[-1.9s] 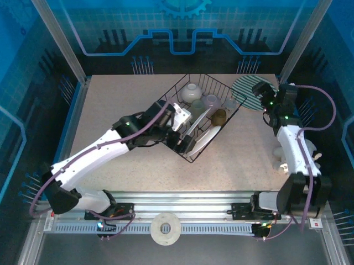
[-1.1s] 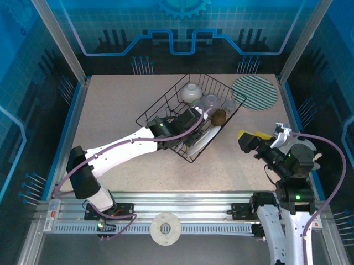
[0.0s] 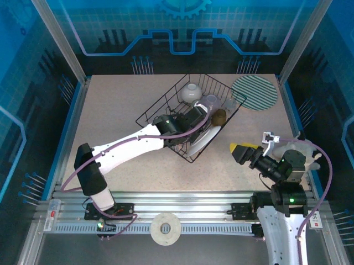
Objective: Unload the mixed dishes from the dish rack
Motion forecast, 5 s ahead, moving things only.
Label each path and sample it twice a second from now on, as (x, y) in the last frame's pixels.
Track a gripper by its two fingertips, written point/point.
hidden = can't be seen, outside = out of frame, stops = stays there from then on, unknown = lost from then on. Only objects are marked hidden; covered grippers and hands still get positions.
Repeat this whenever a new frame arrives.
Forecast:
multicolored patterned plate: hidden (195, 117) (187, 115) (187, 104) (191, 106) (196, 112) (196, 112) (198, 112) (238, 89) (269, 77) (274, 67)
robot's left gripper: (190, 124)/(191, 125) (184, 118)/(185, 118) (175, 109)/(176, 110) (156, 97)/(156, 97) (167, 103)/(167, 103) (168, 106)/(168, 106) (168, 107)/(168, 107) (165, 109)/(170, 104) (161, 110)/(167, 107) (161, 117)/(166, 115) (161, 120)/(166, 119)
robot's right gripper: (232, 144)/(241, 144) (233, 141)/(242, 142) (232, 138)/(241, 139) (227, 132)/(234, 133) (216, 123)/(222, 128) (218, 119)/(221, 122) (220, 120)/(221, 121) (222, 120)/(223, 120) (255, 104)/(255, 105) (278, 93)/(278, 94) (282, 82)/(282, 83)

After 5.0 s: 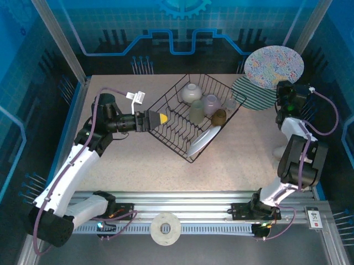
multicolored patterned plate: (274, 67) (266, 76) (258, 85) (256, 89) (255, 93) stops
robot's left gripper: (161, 120)/(166, 119) (161, 121)/(168, 120) (162, 121)/(168, 119) (161, 121)/(168, 119) (160, 122)/(167, 119) (164, 130)/(174, 131) (179, 137)/(194, 145) (192, 140)/(206, 152) (197, 138)/(208, 149) (199, 137)/(206, 145) (201, 138)/(203, 140)
robot's right gripper: (282, 82)/(282, 83) (273, 86)/(273, 87) (267, 95)/(267, 96) (264, 98)/(264, 99) (261, 101)/(262, 108) (262, 89)/(264, 105) (260, 82)/(266, 99) (252, 104)/(263, 115) (247, 122)/(258, 131) (245, 126)/(256, 134) (244, 128)/(253, 137)

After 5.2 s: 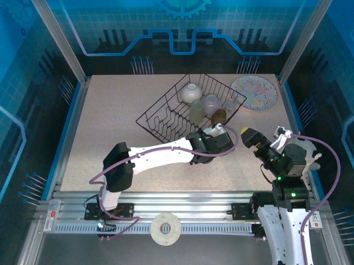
white plate with dark emblem: hidden hidden hidden (188, 116) (201, 122) (205, 125) (205, 126) (204, 126) (214, 119) (238, 101) (257, 81)
robot's left gripper: (200, 137)/(201, 138) (196, 132)/(197, 133) (188, 119)/(189, 120) (164, 113)/(165, 113) (184, 121)/(185, 121) (186, 122)/(186, 122) (185, 123)/(186, 122) (184, 123)/(185, 123) (179, 124)/(190, 123) (176, 124)/(186, 124) (173, 128)/(183, 129)
robot's right gripper: (244, 128)/(253, 137) (244, 129)/(253, 138) (244, 131)/(254, 139) (239, 131)/(248, 137) (225, 130)/(232, 135) (220, 131)/(225, 133) (219, 132)/(223, 134) (222, 133)/(223, 133) (225, 131)/(226, 132) (257, 107)/(258, 108) (268, 93)/(268, 95)

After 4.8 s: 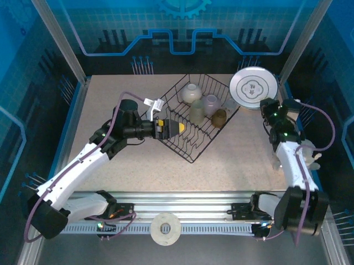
white plate with dark emblem: (253, 87) (263, 71) (258, 79) (254, 86) (252, 89) stops
pale green tumbler: (197, 112) (197, 112) (197, 112) (197, 112) (197, 112) (197, 112) (197, 112) (197, 112) (197, 112) (197, 111) (189, 112)
amber cup: (219, 118) (219, 118) (219, 118) (219, 118) (219, 118) (219, 118) (219, 118) (219, 118) (219, 118) (219, 117) (210, 123)
small clear glass: (230, 105) (230, 105) (230, 105) (230, 105) (230, 105) (230, 105) (230, 105) (230, 105) (230, 105) (231, 104) (223, 112)
robot's left gripper: (174, 126)/(183, 127) (173, 129)/(183, 130) (173, 130)/(183, 132) (172, 132)/(182, 134) (172, 132)/(182, 134) (173, 134)/(183, 136) (166, 132)/(177, 132) (153, 142)/(166, 136) (157, 141)/(168, 135) (159, 139)/(163, 136) (145, 134)/(147, 133)
robot's right gripper: (263, 100)/(264, 102) (270, 84)/(270, 85) (265, 90)/(265, 91) (261, 95)/(261, 97) (259, 98)/(260, 100) (258, 92)/(260, 105) (256, 89)/(260, 105) (247, 83)/(254, 97) (236, 95)/(245, 103) (236, 97)/(243, 104) (236, 92)/(249, 101)

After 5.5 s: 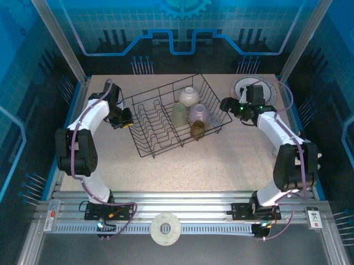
black wire dish rack: (174, 115) (161, 113) (153, 110) stops
pale green tumbler: (179, 115) (168, 113) (158, 109) (157, 108) (157, 108) (157, 108) (157, 108) (157, 108) (154, 107) (152, 105) (152, 101)
white bowl: (189, 97) (181, 96) (170, 91) stops
lilac bowl: (199, 114) (188, 114) (178, 108) stops
amber cup: (197, 130) (184, 130) (175, 124) stops
small clear glass: (213, 122) (202, 123) (191, 116) stops
robot's left gripper: (129, 125)/(130, 124) (117, 119)/(118, 118) (106, 117)/(109, 116) (90, 118)/(106, 107) (111, 104)/(131, 98) (145, 102)/(163, 104) (146, 101)/(162, 103) (147, 101)/(161, 103) (149, 103)/(161, 104) (146, 103)/(157, 104) (137, 96)/(149, 96)
robot's right gripper: (223, 106)/(235, 112) (207, 116)/(218, 120) (189, 120)/(199, 124) (193, 113)/(206, 119) (209, 109)/(223, 115) (220, 134)/(233, 136) (223, 149)/(234, 149) (218, 148)/(229, 148) (217, 144)/(227, 144) stops

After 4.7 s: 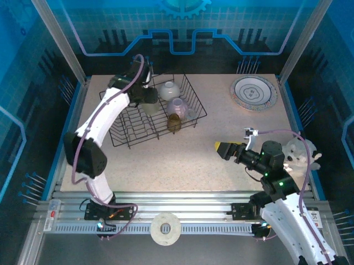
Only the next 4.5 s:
pale green tumbler: (150, 104) (157, 103) (173, 111) (183, 116) (184, 119) (183, 120) (182, 120) (182, 120) (193, 113) (216, 94)
robot's left gripper: (141, 98)/(153, 98) (141, 100)/(151, 99) (162, 110)/(164, 105) (175, 119)/(175, 113) (177, 119)/(176, 113) (174, 121)/(175, 116) (173, 121)/(174, 116) (173, 120)/(173, 115) (173, 121)/(173, 114) (160, 122)/(165, 124)
robot's right gripper: (216, 143)/(226, 143) (215, 142)/(225, 142) (208, 132)/(216, 131) (193, 122)/(200, 119) (189, 121)/(196, 120) (189, 123)/(193, 123) (189, 123)/(192, 123) (190, 123)/(190, 123) (194, 119)/(194, 119) (222, 97)/(222, 97)

